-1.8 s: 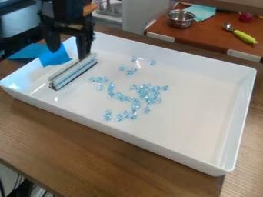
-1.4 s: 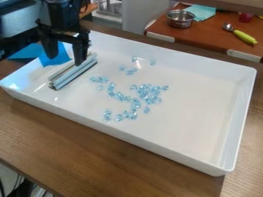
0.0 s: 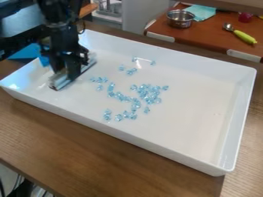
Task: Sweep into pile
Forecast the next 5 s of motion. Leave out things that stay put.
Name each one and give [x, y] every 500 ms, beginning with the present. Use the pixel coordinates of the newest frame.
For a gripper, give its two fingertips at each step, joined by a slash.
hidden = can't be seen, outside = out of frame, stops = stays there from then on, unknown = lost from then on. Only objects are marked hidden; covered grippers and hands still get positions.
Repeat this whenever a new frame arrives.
silver aluminium bar: [73, 71] [82, 74] [97, 79] [121, 87] [150, 99] [174, 109] [189, 109] [149, 82] [118, 71] [102, 85] [101, 90]
light blue crystal beads: [132, 93] [133, 93] [134, 94] [139, 97] [162, 107] [186, 115] [196, 118] stops
black robot gripper: [60, 75]/[73, 80] [70, 77]/[83, 82] [86, 81]/[99, 86] [112, 89]/[126, 95] [143, 103]/[158, 109] [167, 112]/[184, 118] [182, 113]/[200, 118] [141, 84]/[156, 90] [110, 73]/[123, 79] [94, 87]/[106, 94] [93, 92]/[105, 100]

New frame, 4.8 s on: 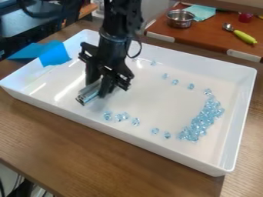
silver aluminium bar: [98, 87] [105, 94] [112, 101] [127, 107] [141, 111] [166, 115] [166, 107] [136, 73] [108, 51] [103, 59] [104, 60]
black robot gripper: [90, 89]/[102, 97] [98, 96]/[110, 104] [105, 103]/[118, 111] [119, 110]/[133, 117] [132, 114]/[148, 121] [157, 118]/[175, 123] [156, 110]/[174, 115] [126, 74]/[143, 79] [97, 53]/[112, 58] [93, 61]/[107, 66] [95, 62]/[108, 67]

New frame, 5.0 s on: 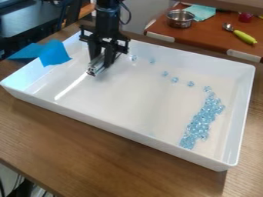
silver aluminium bar: [104, 60] [116, 64] [127, 69] [147, 77] [181, 93] [192, 94] [162, 71] [138, 77] [140, 93] [147, 107] [155, 118]
light blue crystal beads: [200, 119] [200, 119] [200, 119] [201, 119] [203, 119] [206, 118] stops
black robot gripper: [95, 62]/[108, 67] [107, 66]/[120, 72] [120, 71]/[133, 76] [140, 77]/[152, 84] [174, 94]/[188, 101] [185, 95]/[200, 103] [152, 72]/[167, 79] [130, 78]/[145, 84] [132, 95]/[148, 102] [138, 110]/[154, 117] [146, 121]/[163, 129]

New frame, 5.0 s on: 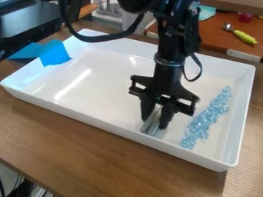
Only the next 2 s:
silver aluminium bar: [155, 118] [169, 122] [181, 123] [177, 113] [156, 83]
black robot gripper: [146, 121]/[163, 129] [159, 126]/[177, 132] [172, 126]/[192, 131] [168, 114]/[188, 120] [148, 84]/[166, 88]

